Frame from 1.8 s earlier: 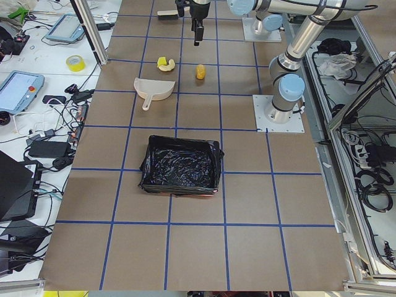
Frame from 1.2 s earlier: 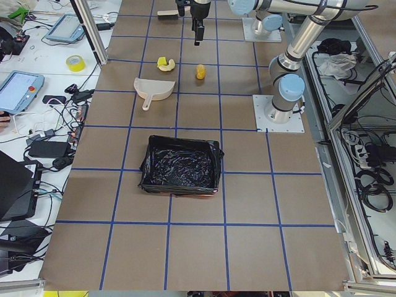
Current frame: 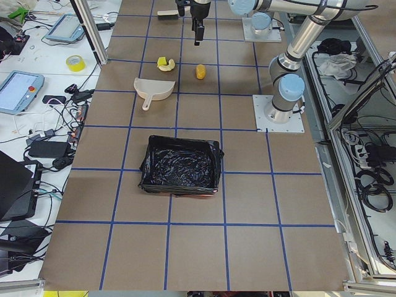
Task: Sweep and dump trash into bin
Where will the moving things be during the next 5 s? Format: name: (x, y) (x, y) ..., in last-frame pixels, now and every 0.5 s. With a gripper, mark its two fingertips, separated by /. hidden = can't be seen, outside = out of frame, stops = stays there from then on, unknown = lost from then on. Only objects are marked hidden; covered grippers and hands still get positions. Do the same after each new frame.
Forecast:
hand brush with black bristles: (173, 14) (173, 14) (173, 14) (173, 14) (173, 14) (172, 13) (171, 12) (170, 11) (170, 14) (169, 20) (169, 27)
robot's left gripper: (196, 46)/(194, 32) (196, 46)/(194, 32) (196, 45)/(194, 32) (196, 46)/(194, 32) (197, 46)/(194, 33) (197, 46)/(194, 33) (197, 46)/(194, 33) (193, 52)/(193, 39) (161, 81)/(175, 73) (144, 98)/(161, 99) (143, 105)/(160, 107)
robot's right gripper: outside (187, 5)/outside (189, 14)/(186, 7) (189, 17)/(187, 11) (188, 16)/(186, 11) (188, 15)/(187, 12) (188, 14)/(187, 12) (187, 10)/(187, 8) (185, 17)/(185, 15) (185, 21)/(185, 19) (185, 29)/(185, 26)

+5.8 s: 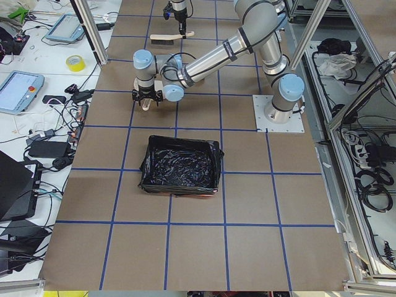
hand brush with black bristles: (168, 38) (170, 44) (172, 49) (174, 50) (176, 52) (176, 53) (176, 55) (176, 56) (173, 62) (168, 70) (164, 77)
robot's left gripper: (141, 105)/(157, 105) (143, 104)/(155, 105) (147, 105)/(151, 105) (149, 105)/(151, 106) (146, 105)/(154, 105) (144, 104)/(156, 105) (147, 104)/(153, 104) stops
robot's right gripper: (185, 42)/(185, 39) (186, 50)/(186, 47) (188, 52)/(189, 50) (191, 54)/(192, 52) (192, 56)/(193, 53) (193, 58)/(194, 55) (193, 58)/(194, 55) (192, 60)/(193, 57) (186, 66)/(188, 64) (180, 75)/(182, 72) (179, 86)/(181, 84)

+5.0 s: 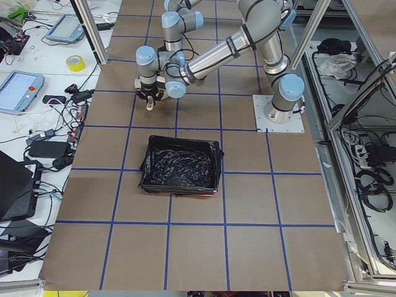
beige dustpan: (154, 90) (155, 90) (161, 91) (173, 91) (185, 92) (190, 92) (194, 92) stops
hand brush with black bristles: (164, 77) (166, 69) (168, 57) (177, 48) (188, 49) (195, 54) (203, 60) (207, 66) (206, 70) stops
yellow sponge piece: hidden hidden (157, 88) (165, 89) (177, 89) (182, 89) (186, 90) (190, 90) stops
curved pale bread piece: (157, 90) (158, 90) (163, 89) (174, 90) (186, 90) (191, 91) (196, 91) (199, 91) stops
orange-yellow oval bread roll: hidden hidden hidden hidden (200, 72) hidden hidden hidden hidden hidden (188, 79)
robot's left gripper: (148, 104)/(154, 104) (148, 103)/(154, 104) (151, 102)/(157, 103) (165, 103)/(171, 104) (182, 103)/(188, 104) (193, 103)/(199, 103) stops
robot's right gripper: (179, 86)/(181, 84) (184, 76)/(186, 74) (185, 61)/(186, 58) (192, 49)/(192, 46) (208, 49)/(208, 46) (221, 56)/(221, 53) (226, 62)/(226, 59) (225, 68)/(225, 65) (224, 75)/(225, 73) (223, 81)/(224, 79) (222, 78)/(223, 75)

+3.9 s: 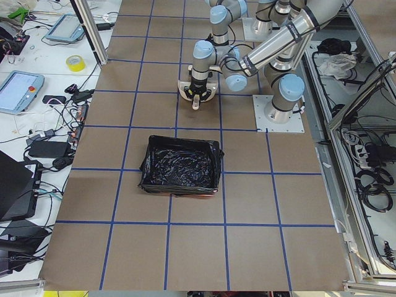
hand brush with black bristles: (207, 70) (206, 71) (205, 72) (205, 71) (203, 69) (202, 70) (204, 73) (205, 76) (207, 80) (203, 73) (198, 65)
yellow sponge piece: (190, 90) (190, 90) (190, 90) (190, 90) (190, 90) (190, 90) (189, 90) (189, 90) (188, 90) (185, 88) (182, 87)
orange-yellow oval bread roll: hidden hidden (188, 79) (188, 78) (187, 78) (187, 79) (187, 81) (187, 83) (186, 85) (183, 83) (180, 81)
robot's right gripper: (225, 73)/(225, 70) (224, 81)/(225, 78) (222, 79)/(223, 76) (222, 76)/(223, 73) (221, 74)/(222, 71) (219, 76)/(219, 73) (221, 80)/(222, 77) (227, 83)/(228, 80) (229, 82)/(229, 79) (227, 77)/(228, 74) (215, 68)/(216, 64)

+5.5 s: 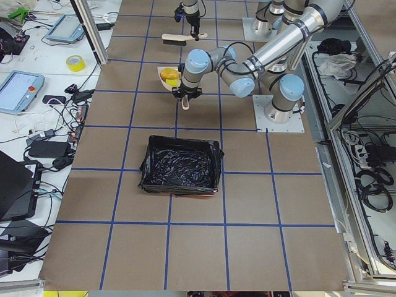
beige dustpan: (178, 81) (180, 106) (182, 131) (184, 156) (183, 166) (181, 172) (177, 166) (149, 135) (136, 111) (138, 95) (145, 91)
hand brush with black bristles: (181, 39) (176, 30) (172, 21) (167, 12) stops
yellow sponge piece: (173, 82) (175, 107) (177, 133) (179, 158) (176, 165) (173, 169) hidden (175, 171) stops
orange-yellow oval bread roll: (170, 74) (172, 99) (174, 123) (176, 147) (170, 155) (169, 158) (176, 153) stops
robot's left gripper: (181, 100)/(187, 101) (188, 116)/(195, 116) (196, 147)/(204, 146) (192, 179)/(201, 179) (188, 194)/(197, 194) (176, 188)/(186, 188) (167, 169)/(176, 169) (138, 132)/(147, 134) (125, 104)/(133, 108) (133, 105)/(140, 107) (140, 109)/(147, 110)
robot's right gripper: (197, 42)/(197, 39) (183, 16)/(183, 14) (180, 10)/(181, 8) (182, 15)/(182, 13) (182, 15)/(182, 13) (183, 16)/(183, 14) (182, 16)/(182, 12) (182, 11)/(182, 2) outside outside outside

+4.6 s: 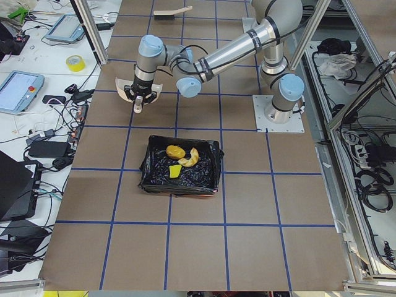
beige dustpan: (139, 92) (146, 91) (151, 90) (153, 91) (155, 92) stops
robot's left gripper: (134, 106)/(141, 107) (141, 108)/(148, 109) (147, 105)/(153, 106) (150, 106)/(156, 107) (149, 106)/(155, 107) (149, 106)/(155, 107) (143, 99)/(159, 101) (155, 85)/(172, 82) (175, 71)/(189, 61) (183, 67)/(187, 54) (188, 63)/(186, 50)
robot's right gripper: outside outside outside outside outside (189, 4)/outside (190, 4)/outside (191, 1)/outside stops

